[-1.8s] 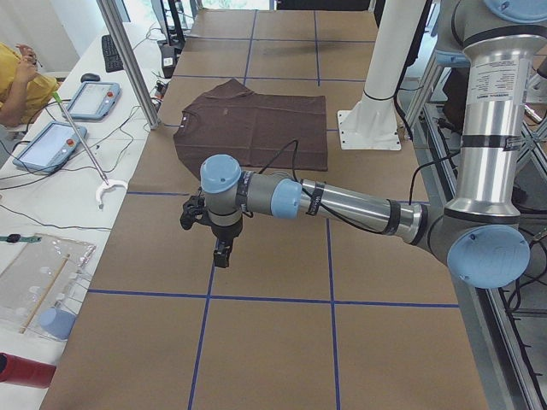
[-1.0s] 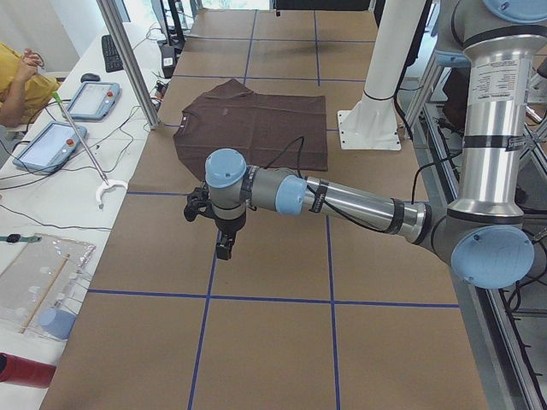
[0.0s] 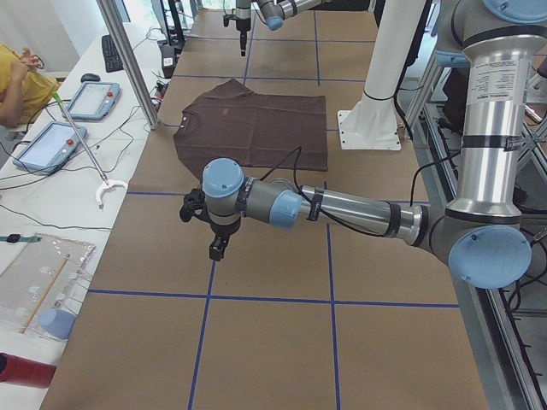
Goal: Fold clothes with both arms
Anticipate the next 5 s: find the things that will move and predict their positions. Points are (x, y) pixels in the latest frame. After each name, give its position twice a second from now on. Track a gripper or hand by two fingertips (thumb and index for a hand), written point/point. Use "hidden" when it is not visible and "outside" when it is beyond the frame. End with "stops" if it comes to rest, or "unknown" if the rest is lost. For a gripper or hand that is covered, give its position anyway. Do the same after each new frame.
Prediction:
robot's left gripper: (220, 256)/(232, 229) (221, 256)/(233, 229) (222, 256)/(234, 229) (222, 256)/(234, 230) (223, 256)/(235, 229) (225, 254)/(236, 227) (225, 252)/(237, 225) (226, 251)/(238, 224) (228, 252)/(240, 225) (225, 236)/(237, 209) (222, 200)/(229, 175)
robot's right gripper: (244, 56)/(245, 50) (232, 75)/(237, 69) (231, 81)/(235, 75) (231, 82)/(235, 77) (233, 81)/(234, 79) (231, 81)/(231, 81) (227, 93)/(227, 93) (223, 97)/(224, 97) (218, 98)/(220, 97) (217, 96)/(224, 91) (230, 79)/(238, 74)

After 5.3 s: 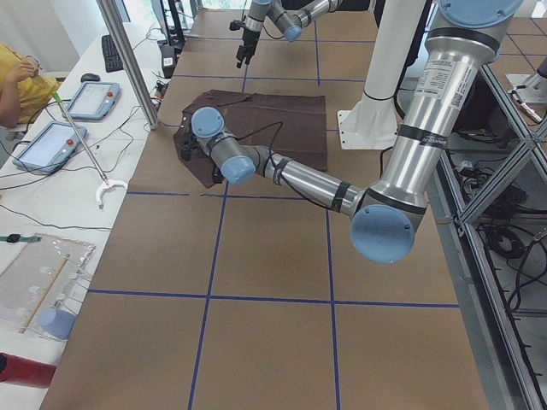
robot's left gripper: (220, 179)/(224, 155) (213, 175)/(215, 156) (204, 184)/(206, 168) (203, 188)/(206, 175) (204, 190)/(207, 178) (206, 189)/(208, 180) (207, 188)/(209, 182) (209, 178)/(209, 178) (209, 158)/(209, 157) (208, 150)/(208, 150) (209, 151)/(209, 150)
robot's right gripper: (239, 68)/(247, 64) (246, 58)/(253, 55) (246, 58)/(253, 55) (246, 59)/(253, 56) stops

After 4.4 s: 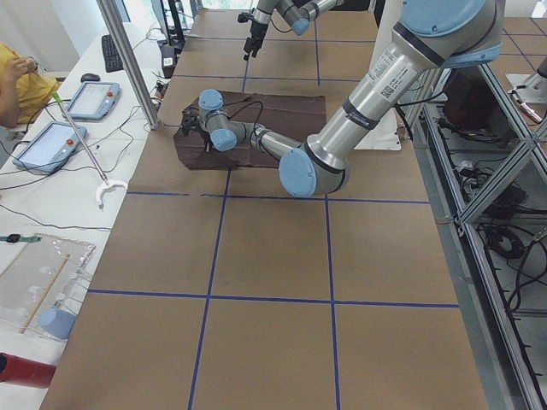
robot's left gripper: (209, 151)/(209, 151) (207, 151)/(207, 151) (213, 149)/(215, 137) (232, 141)/(234, 126) (242, 138)/(244, 122) (245, 139)/(247, 123) (247, 140)/(249, 124) (247, 140)/(249, 124) (247, 140)/(249, 124) (254, 142)/(255, 126) (288, 158)/(285, 144)
robot's right gripper: (246, 60)/(253, 58) (248, 63)/(255, 60) (249, 63)/(256, 61) (269, 81)/(274, 77) (298, 100)/(305, 94) (313, 101)/(319, 96) (317, 99)/(324, 94) (320, 99)/(325, 94) (323, 97)/(324, 96) (324, 94)/(324, 94) (320, 90)/(320, 90)

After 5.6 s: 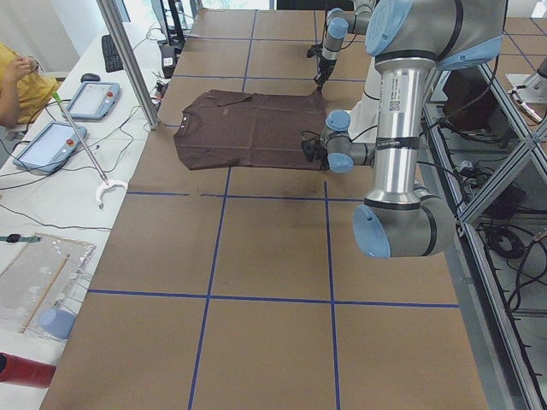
dark brown T-shirt: (251, 131) (251, 131) (251, 131) (252, 130) (252, 130) (253, 129) (254, 128) (249, 128) (239, 130) (228, 132) (226, 132)
hand on the left: (25, 60)/(32, 66) (25, 60)/(32, 66) (25, 60)/(32, 66) (25, 60)/(33, 66) (25, 60)/(34, 66) (22, 58)/(30, 62) (18, 55)/(25, 59) (15, 54)/(22, 58) (14, 55)/(20, 59) (12, 56)/(19, 61) (14, 59)/(21, 64)
hand on the right: (32, 60)/(34, 69) (32, 60)/(34, 69) (32, 60)/(34, 69) (32, 59)/(35, 68) (31, 59)/(35, 67) (29, 56)/(28, 62) (26, 53)/(21, 57) (25, 51)/(18, 55) (24, 51)/(17, 55) (24, 51)/(17, 55) (25, 57)/(20, 63)
robot's left gripper: (321, 168)/(317, 159) (327, 170)/(323, 161) (328, 172)/(324, 163) (327, 169)/(325, 167) (327, 161)/(327, 160) (334, 141)/(334, 140) (337, 134)/(337, 133) (295, 131)/(295, 131) (244, 140)/(244, 140) (212, 152)/(212, 151) (203, 160)/(203, 160)
robot's right gripper: (320, 89)/(320, 89) (320, 89)/(320, 89) (320, 89)/(320, 89) (320, 89)/(320, 89) (320, 89)/(320, 89) (320, 83)/(320, 83) (320, 74)/(320, 74) (293, 72)/(293, 72) (247, 75)/(247, 75) (221, 85)/(221, 85) (215, 87)/(215, 87)

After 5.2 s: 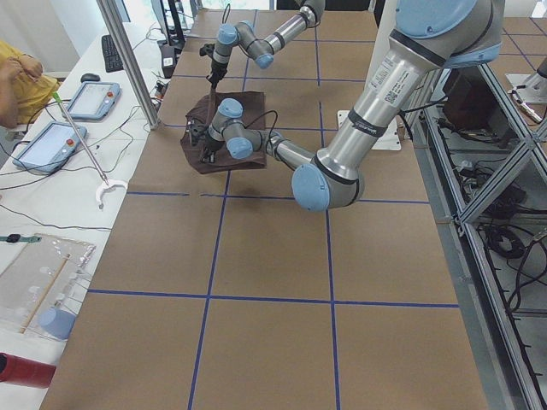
dark brown T-shirt: (226, 132) (226, 132) (226, 132) (226, 132) (226, 132) (229, 132) (233, 131) (236, 130) (262, 122) (297, 111) (297, 111)
hand on the left: (15, 60)/(22, 66) (22, 63)/(25, 68) (29, 67)/(27, 71) (35, 71)/(30, 73) (40, 70)/(34, 73) (38, 66)/(32, 69) (35, 62)/(29, 64) (32, 58)/(25, 59) (29, 55)/(23, 57) (26, 53)/(21, 57) (37, 60)/(36, 65)
hand on the right: (26, 60)/(21, 67) (25, 63)/(19, 71) (23, 66)/(16, 76) (22, 70)/(14, 81) (25, 69)/(18, 80) (24, 67)/(17, 77) (22, 65)/(14, 75) (19, 63)/(11, 73) (17, 62)/(8, 70) (15, 62)/(5, 68) (32, 65)/(28, 71)
robot's left gripper: (203, 162)/(203, 161) (204, 163)/(204, 160) (205, 161)/(204, 152) (204, 160)/(203, 151) (204, 162)/(203, 153) (204, 163)/(204, 154) (204, 163)/(204, 154) (205, 163)/(204, 154) (205, 160)/(205, 151) (212, 153)/(211, 144) (246, 141)/(244, 130)
robot's right gripper: (215, 87)/(215, 87) (215, 90)/(216, 89) (223, 88)/(229, 85) (252, 88)/(258, 85) (259, 94)/(265, 91) (258, 95)/(264, 92) (259, 95)/(263, 93) (270, 94)/(270, 94) (323, 82)/(324, 82) (351, 81)/(353, 78) (325, 77)/(334, 71)

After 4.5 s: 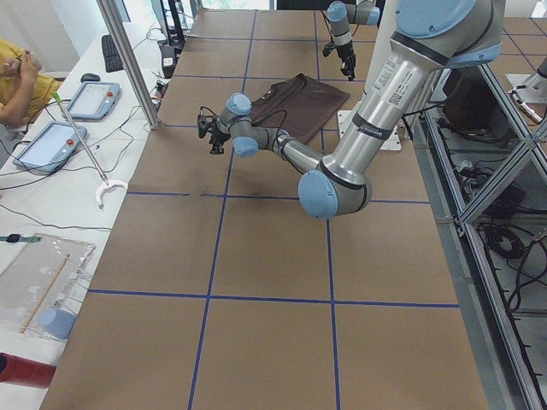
dark brown T-shirt: (297, 111) (297, 111) (297, 111) (297, 111) (297, 111) (297, 111) (296, 113) (295, 114) (286, 119) (267, 127) (260, 129)
hand on the left: (26, 53)/(21, 57) (37, 60)/(36, 65) (49, 67)/(52, 72) (58, 73)/(64, 78) stops
hand on the right: (15, 61)/(5, 68) (32, 65)/(27, 71) (49, 69)/(50, 74) (63, 72)/(68, 76) (64, 71)/(69, 75) (65, 70)/(70, 74) outside outside outside outside outside
robot's left gripper: (212, 153)/(211, 144) (246, 141)/(243, 131) (283, 143)/(279, 133) (292, 149)/(288, 139) (297, 154)/(293, 144) (299, 153)/(295, 145) (298, 149)/(297, 147) (299, 144)/(299, 143) (269, 148)/(269, 148) (217, 147)/(217, 147) (194, 142)/(194, 141)
robot's right gripper: (351, 81)/(353, 78) (325, 77)/(334, 71) (296, 74)/(308, 71) (289, 77)/(301, 74) (286, 76)/(297, 72) (285, 75)/(296, 72) (283, 74)/(295, 71) (283, 73)/(295, 71) (282, 72)/(294, 70) (281, 72)/(292, 70) (278, 75)/(290, 74)

